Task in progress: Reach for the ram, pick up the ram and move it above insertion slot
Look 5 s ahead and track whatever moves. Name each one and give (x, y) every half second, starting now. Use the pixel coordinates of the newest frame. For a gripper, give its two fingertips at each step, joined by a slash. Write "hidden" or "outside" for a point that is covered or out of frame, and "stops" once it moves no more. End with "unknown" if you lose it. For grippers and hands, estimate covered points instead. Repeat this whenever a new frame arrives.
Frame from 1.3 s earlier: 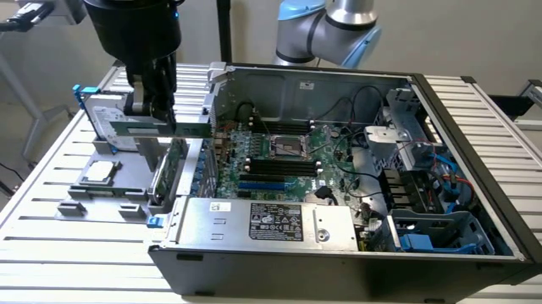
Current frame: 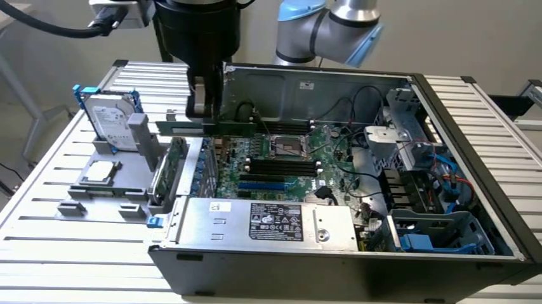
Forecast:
green RAM stick: (206, 128) (221, 127) (236, 126) (252, 125) (267, 123) (272, 118) (277, 113) (281, 108) (282, 105) stops
gripper: (210, 128)/(210, 131) (227, 129)/(227, 131) (244, 129)/(244, 131) (261, 128)/(261, 130) (273, 124)/(273, 125) (280, 117)/(280, 119) (284, 112)/(284, 113) (285, 108)/(286, 110) (286, 106)/(286, 107) stops

